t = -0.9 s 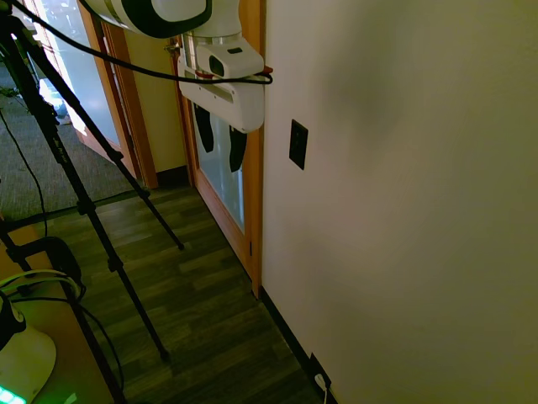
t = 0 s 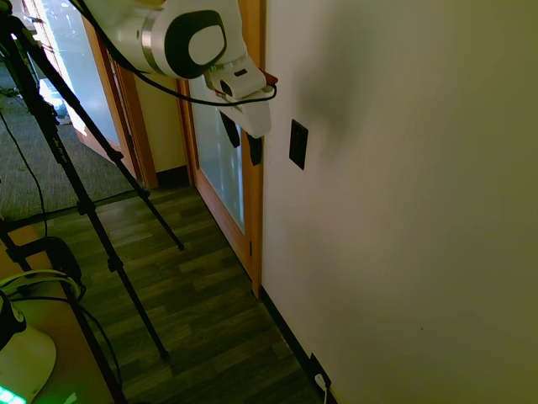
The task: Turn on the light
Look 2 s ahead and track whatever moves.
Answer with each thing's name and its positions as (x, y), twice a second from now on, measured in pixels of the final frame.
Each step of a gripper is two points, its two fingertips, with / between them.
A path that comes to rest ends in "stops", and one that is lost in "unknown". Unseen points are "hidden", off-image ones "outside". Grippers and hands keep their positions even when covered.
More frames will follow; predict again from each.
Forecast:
white gripper with black fingers: (236, 147)/(256, 165) (270, 147)/(287, 164) (284, 146)/(300, 163) (286, 148)/(300, 162) (291, 154)/(297, 159)

